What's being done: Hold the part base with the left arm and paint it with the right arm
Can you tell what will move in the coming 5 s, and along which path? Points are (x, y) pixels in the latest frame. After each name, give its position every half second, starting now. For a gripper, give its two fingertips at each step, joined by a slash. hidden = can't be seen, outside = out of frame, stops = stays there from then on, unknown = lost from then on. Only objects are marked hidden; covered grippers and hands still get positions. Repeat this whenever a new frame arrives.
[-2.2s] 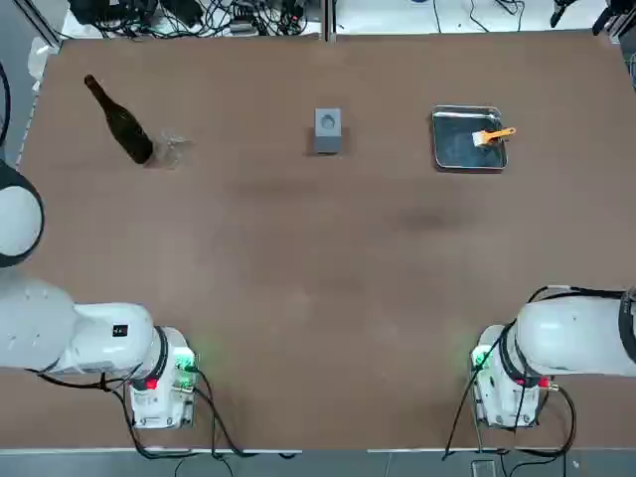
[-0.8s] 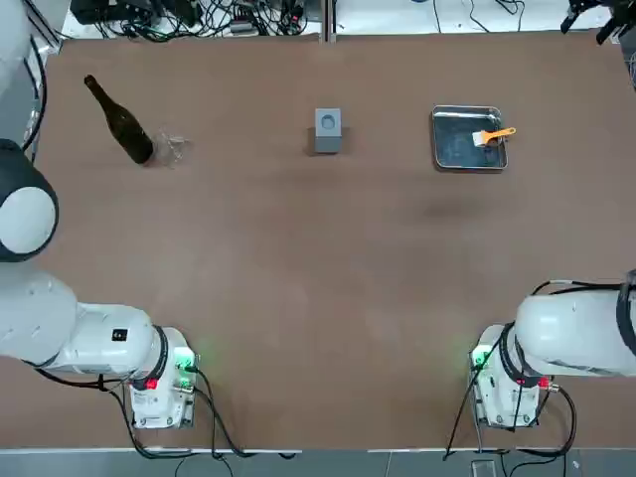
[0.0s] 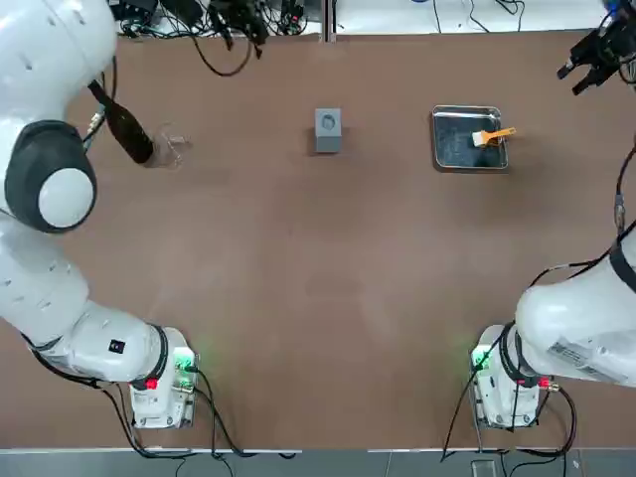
orange-handled paintbrush: (492, 136) (492, 136) (492, 136) (492, 136) (492, 136) (492, 136) (491, 136) (489, 135) (488, 134) (490, 129) (504, 107)
left gripper: (259, 57)/(231, 49) (290, 85)/(272, 79) (303, 100)/(296, 95) (312, 113)/(306, 116) (317, 116)/(310, 121) (323, 119)/(313, 126) stops
right gripper: (558, 77)/(574, 93) (527, 98)/(535, 122) (523, 100)/(527, 122) (518, 108)/(521, 127) (512, 112)/(515, 131) (507, 116)/(510, 135) (504, 120)/(508, 134) (503, 123)/(506, 132) (502, 125)/(505, 131) (505, 119)/(508, 124) (519, 91)/(523, 96)

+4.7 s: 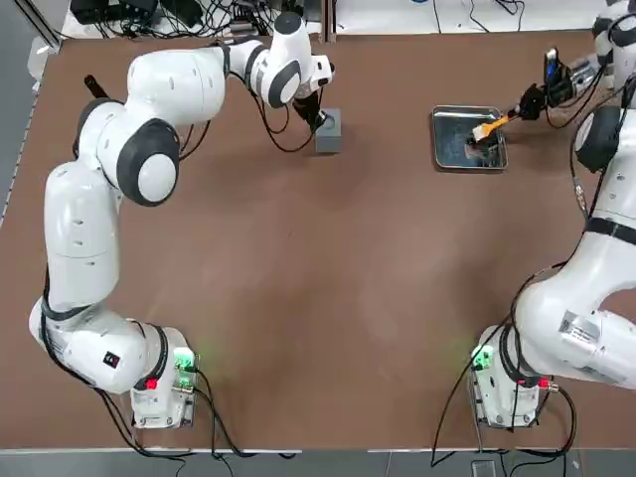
orange-handled paintbrush: (491, 126) (513, 94) (503, 110) (490, 125) (488, 124) (485, 123) (483, 122) (462, 126) (450, 127) (459, 126) (476, 124)
right gripper: (507, 115)/(510, 119) (528, 76)/(532, 81) (512, 93)/(517, 97) (493, 110)/(498, 112) (490, 110)/(495, 112) (487, 109)/(492, 111) (484, 108)/(489, 110) (463, 112)/(468, 114) (450, 114)/(455, 116) (462, 112)/(467, 114) (479, 110)/(484, 112)

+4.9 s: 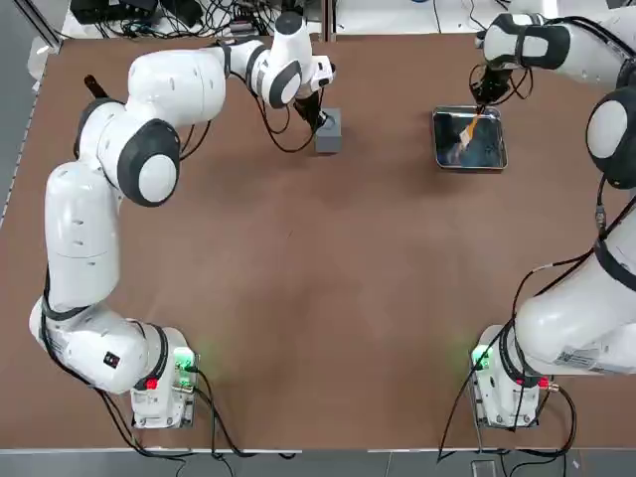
orange-handled paintbrush: (472, 124) (490, 122) (496, 109) (476, 80) (446, 68) (420, 77) (395, 85) (382, 94) (369, 103) (356, 111) (356, 121)
right gripper: (476, 110)/(481, 112) (493, 108)/(498, 111) (501, 93)/(506, 96) (485, 63)/(489, 66) (458, 53)/(462, 57) (433, 66)/(436, 71) (408, 79)/(409, 84) (396, 88)/(397, 94) (383, 97)/(384, 103) (371, 106)/(371, 112) (369, 115)/(370, 121)

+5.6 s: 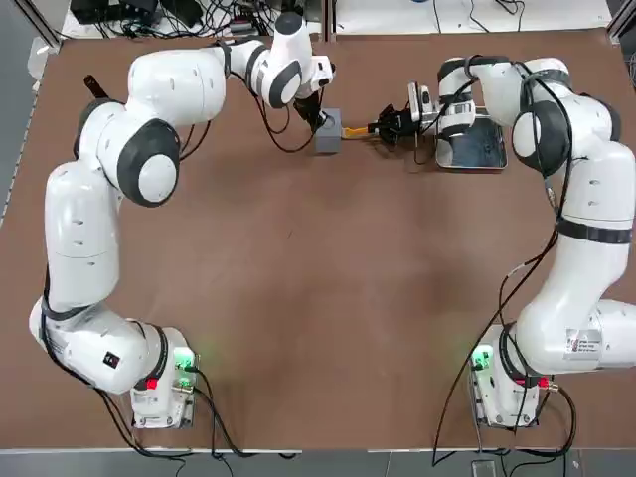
orange-handled paintbrush: (356, 132) (356, 135) (356, 137) (357, 140) (356, 138) (353, 126) (354, 112) (364, 90) (413, 92) (470, 101) (486, 112)
right gripper: (368, 126)/(369, 132) (368, 129)/(369, 135) (369, 131)/(370, 137) (370, 134)/(371, 140) (369, 132)/(370, 138) (365, 121)/(366, 127) (365, 107)/(366, 113) (378, 86)/(379, 92) (429, 84)/(430, 90) (487, 88)/(490, 93) (502, 99)/(505, 104)

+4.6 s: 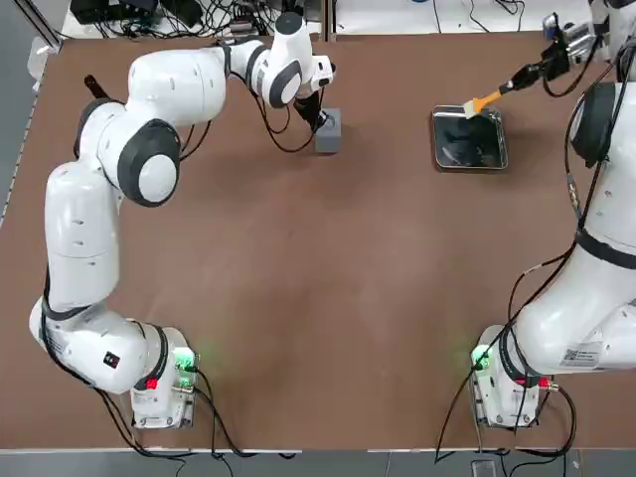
orange-handled paintbrush: (482, 102) (487, 115) (493, 128) (496, 135) stops
left gripper: (324, 121)/(314, 130) (324, 121)/(314, 130) (324, 121)/(314, 130) (324, 121)/(314, 130) (324, 121)/(314, 130) (322, 117)/(312, 120) (301, 94)/(283, 87) (273, 69)/(245, 59) outside outside outside
right gripper: (499, 88)/(502, 93) (503, 102)/(506, 107) (507, 115)/(510, 120) (510, 123)/(513, 128) (509, 126)/(512, 131) (509, 126)/(513, 133) (513, 122)/(521, 131) (531, 98)/(546, 107) (548, 56)/(574, 61) (546, 34)/(582, 37) (553, 31)/(594, 33)

